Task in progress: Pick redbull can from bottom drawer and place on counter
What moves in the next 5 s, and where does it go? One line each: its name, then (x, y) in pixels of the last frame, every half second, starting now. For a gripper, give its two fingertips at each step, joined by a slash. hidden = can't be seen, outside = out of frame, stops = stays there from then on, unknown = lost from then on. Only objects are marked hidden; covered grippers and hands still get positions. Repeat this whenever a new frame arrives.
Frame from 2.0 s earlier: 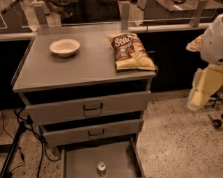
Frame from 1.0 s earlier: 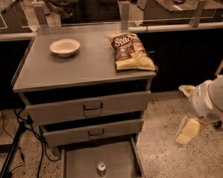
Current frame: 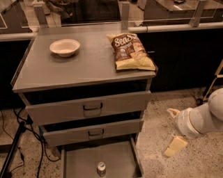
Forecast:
robot gripper: (167, 110)/(166, 155) (164, 114)/(163, 157) (163, 118)/(161, 159) (162, 124)/(160, 164) (157, 130)/(157, 168) (154, 132)/(153, 169) (149, 134)/(148, 170) (143, 138)/(142, 174) (140, 140)/(139, 175) (138, 142)/(136, 176) (136, 144)/(134, 177)

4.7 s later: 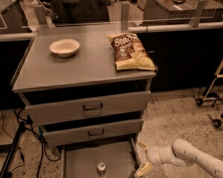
robot gripper: (138, 143)/(136, 177) (134, 144)/(133, 177) (130, 147)/(130, 177) (125, 148)/(125, 177) (118, 149)/(118, 177) (116, 150)/(116, 177) (113, 151)/(112, 177) (108, 151)/(107, 177) (106, 151)/(104, 177) (104, 153)/(103, 177) (102, 157)/(101, 177)

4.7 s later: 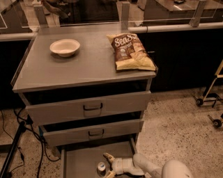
silver Red Bull can: (101, 169) (101, 169) (101, 168) (101, 167) (101, 164) (101, 161) (101, 158) (101, 156) (101, 155) (100, 152) (99, 150)
robot gripper: (103, 154)/(103, 177) (101, 159)/(99, 176) (99, 161)/(97, 174) (99, 162)/(97, 172) (99, 160)/(97, 169) (99, 157)/(98, 166) (99, 153)/(98, 162) (99, 151)/(97, 160) (98, 150)/(97, 159) (98, 148)/(96, 157) (97, 145)/(95, 154)

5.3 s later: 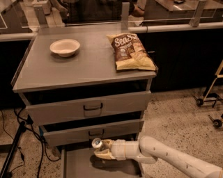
silver Red Bull can: (98, 148) (97, 147) (94, 143) (90, 138) (89, 137) (93, 130) (94, 127) (96, 121) (97, 112) (99, 99) (99, 93)
robot gripper: (96, 143)/(94, 153) (95, 141)/(93, 151) (92, 137)/(89, 148) (87, 132)/(85, 144) (86, 130)/(84, 143) (90, 123)/(88, 135) (92, 121)/(89, 132) (93, 115)/(90, 126) (94, 105)/(92, 118) (96, 92)/(93, 104) (96, 86)/(93, 98)

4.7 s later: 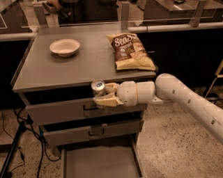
silver Red Bull can: (100, 94) (99, 92) (99, 90) (97, 89) (96, 87) (88, 76) (84, 70) (82, 63) (81, 59) stops
robot gripper: (97, 88)/(93, 99) (96, 86)/(93, 98) (95, 83)/(93, 96) (94, 82)/(91, 95) (93, 80)/(90, 92) (84, 68)/(81, 82) (81, 62)/(78, 76) (79, 55)/(76, 69) (77, 51)/(75, 65) (77, 50)/(75, 63) (78, 50)/(75, 62)

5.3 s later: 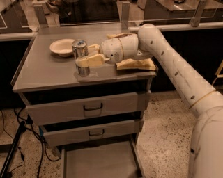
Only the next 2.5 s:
silver Red Bull can: (81, 58) (82, 62) (82, 64) stops
robot gripper: (78, 50)/(76, 62) (79, 54)/(77, 66) (79, 56)/(78, 67) (79, 56)/(78, 67) (79, 56)/(78, 67) (79, 56)/(78, 70)

